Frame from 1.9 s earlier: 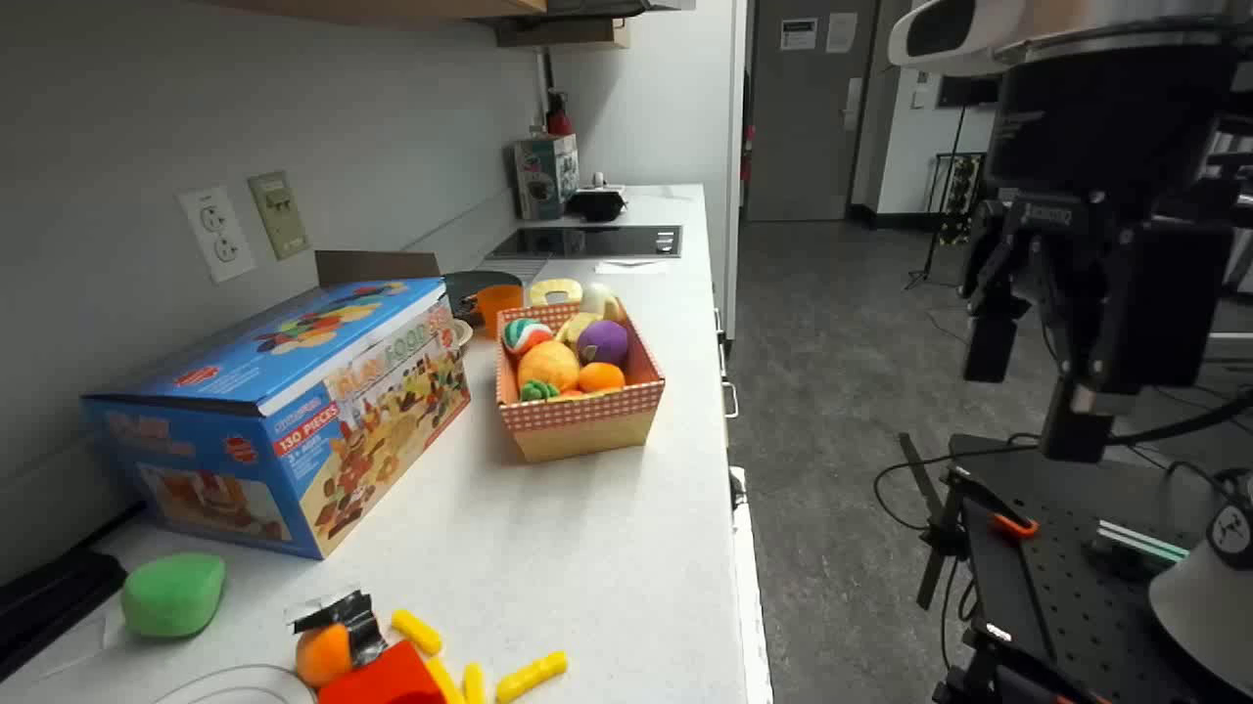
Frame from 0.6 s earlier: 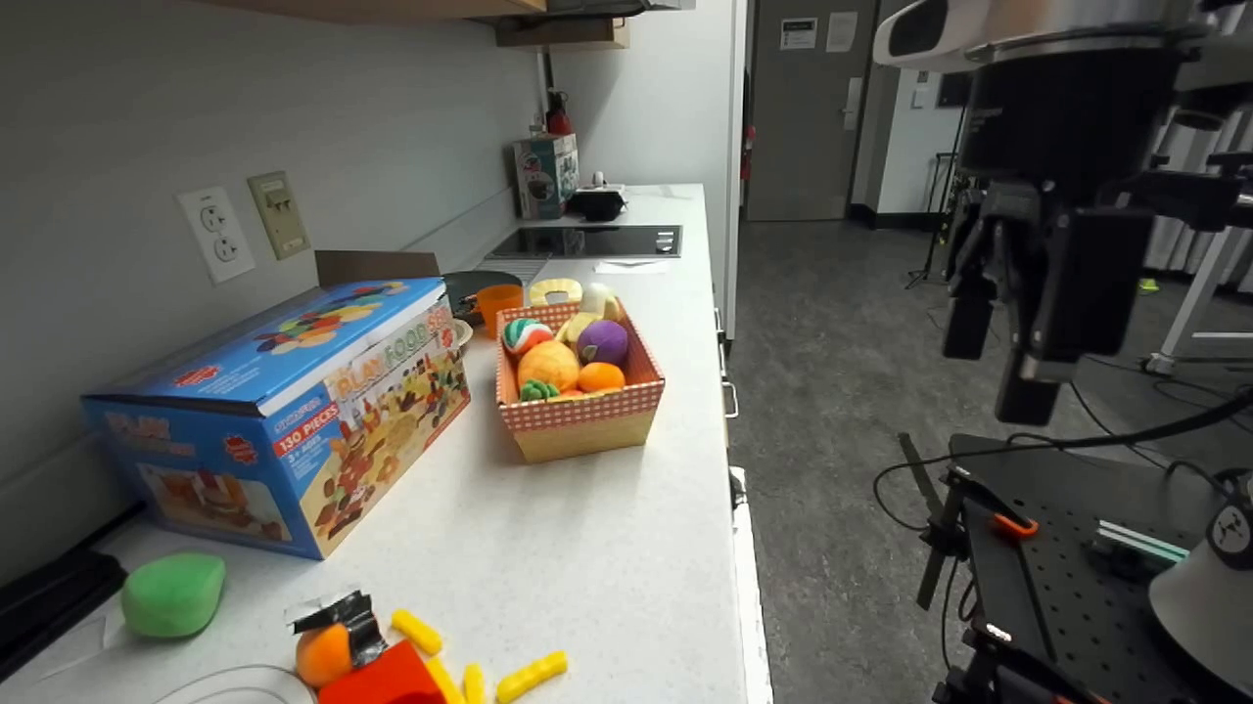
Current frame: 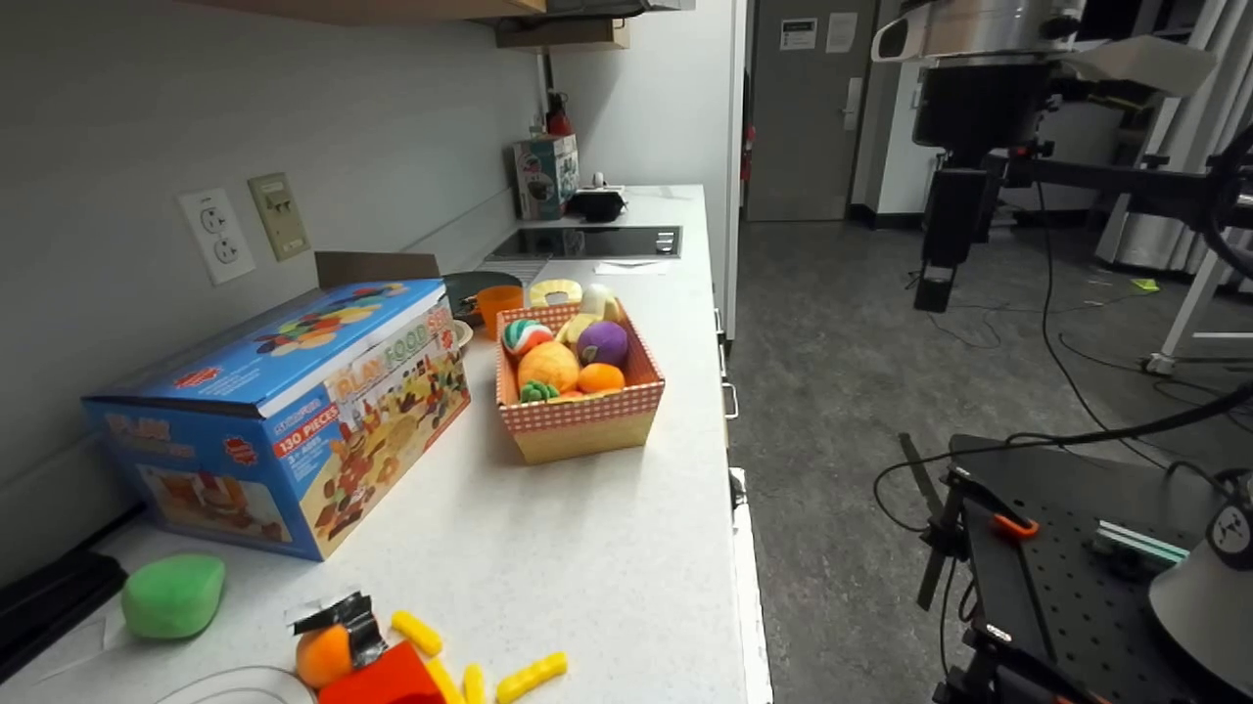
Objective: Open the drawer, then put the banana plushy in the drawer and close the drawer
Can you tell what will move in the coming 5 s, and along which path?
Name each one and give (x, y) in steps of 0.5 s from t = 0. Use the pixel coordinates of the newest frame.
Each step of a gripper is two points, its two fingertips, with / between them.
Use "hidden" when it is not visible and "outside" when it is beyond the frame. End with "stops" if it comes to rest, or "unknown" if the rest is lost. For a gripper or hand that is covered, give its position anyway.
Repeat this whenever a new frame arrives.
gripper: (933, 273)/(928, 306) (932, 276)/(927, 310) (911, 261)/(881, 276) (876, 270)/(836, 279) (859, 284)/(817, 295) (855, 295)/(811, 300) (853, 326)/(809, 322) (828, 353)/(786, 349) (812, 363)/(772, 361) (804, 374)/(763, 372) (799, 387)/(758, 383)

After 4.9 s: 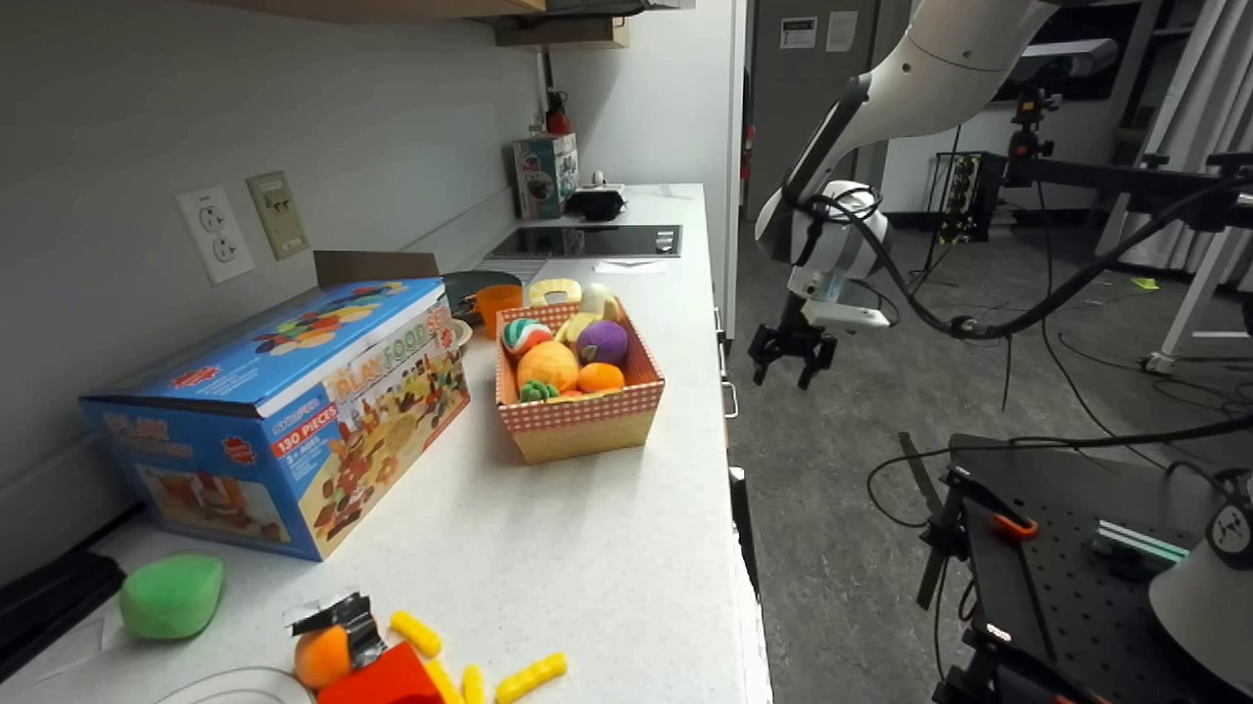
white drawer with wooden front: (724, 405) (724, 405) (724, 405) (728, 406) (748, 413) (765, 415) (760, 415) (758, 415) (758, 415) (760, 415) (778, 415)
gripper: (802, 386)/(760, 383) (778, 388)/(738, 384) (769, 403)/(730, 398) (777, 406)/(736, 399) (819, 409)/(775, 401) (854, 409)/(808, 400) (834, 386)/(793, 374) (823, 366)/(782, 355) (815, 378)/(774, 371) (814, 390)/(772, 383) (846, 401)/(798, 396)

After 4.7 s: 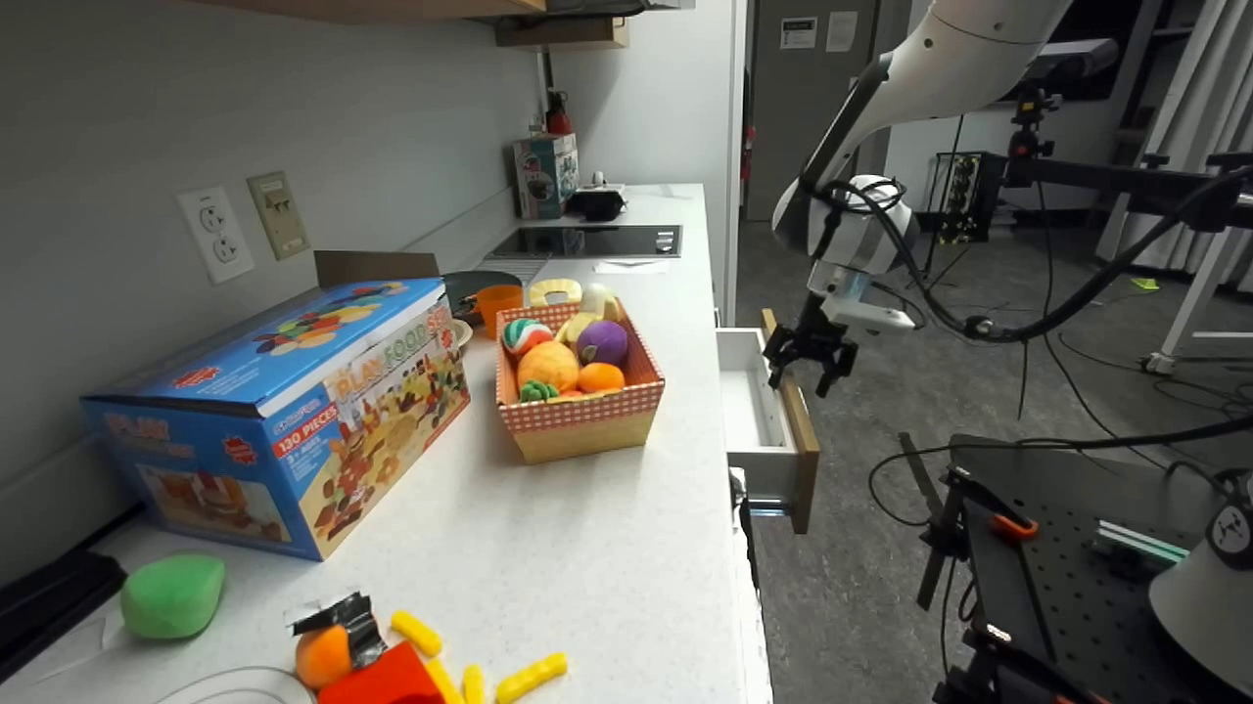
white drawer with wooden front: (762, 415) (786, 416) (807, 417) stops
gripper: (818, 394)/(775, 387) (864, 402)/(815, 401) (895, 399)/(841, 408) (884, 362)/(833, 381) (851, 321)/(803, 345) (793, 302)/(750, 328) (790, 302)/(749, 328) (751, 258)/(718, 288) (680, 253)/(663, 287) (625, 282)/(621, 318) (602, 307)/(606, 344)

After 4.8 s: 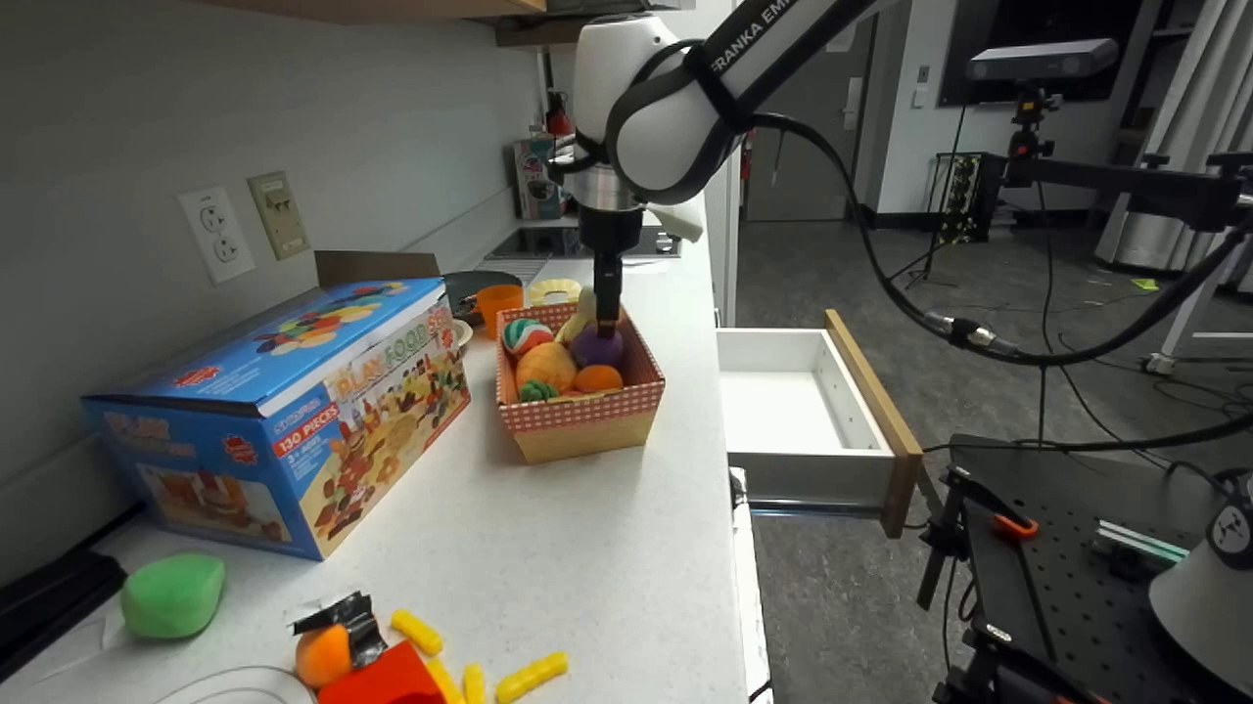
yellow banana plushy: (593, 313) (593, 316) (592, 318) (591, 319) (587, 294) (609, 230) (721, 245) (785, 282) (806, 321) (801, 417) (809, 428)
purple plush fruit: (597, 348) (596, 347) (594, 345) (592, 343) (583, 317) (604, 249) (706, 266) (767, 298) (786, 335) (756, 395) hidden
gripper: (605, 296)/(606, 333) (605, 321)/(610, 357) (608, 327)/(610, 360) (601, 336)/(601, 351) (587, 312)/(587, 321) (613, 240)/(612, 249) (716, 262)/(713, 270) (776, 294)/(772, 300) (797, 333)/(791, 339) (792, 321)/(775, 340) (777, 296)/(758, 321)

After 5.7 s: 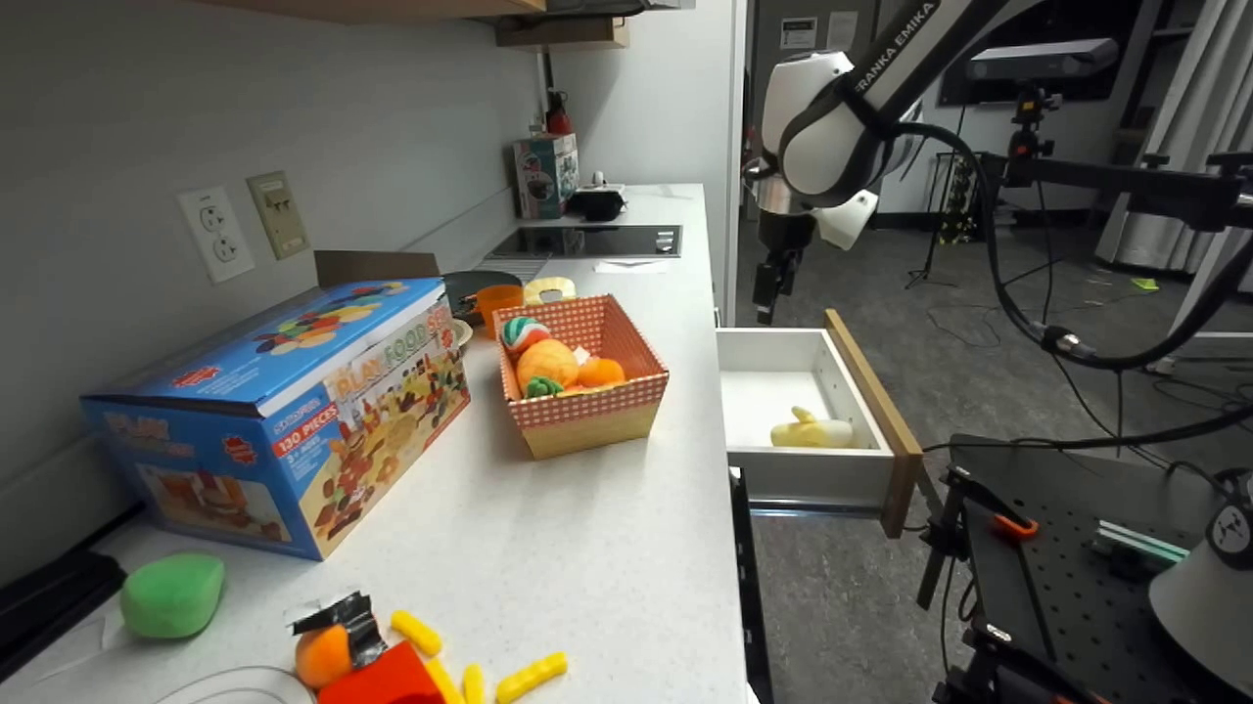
yellow banana plushy: (812, 430) (812, 430) (812, 430) (807, 430) (800, 430) (781, 430) (744, 428) hidden hidden hidden hidden
white drawer with wooden front: (807, 417) (807, 417) (807, 417) (803, 417) (798, 417) (787, 416) (758, 414) (735, 410) (731, 408) stops
gripper: (782, 293)/(764, 320) (834, 296)/(824, 330) (882, 314)/(876, 349) (898, 338)/(896, 374) (890, 355)/(892, 391) (854, 372)/(862, 401) (800, 383)/(809, 408) (751, 373)/(754, 401) (731, 360)/(730, 390) (746, 327)/(744, 359) (756, 325)/(755, 357)

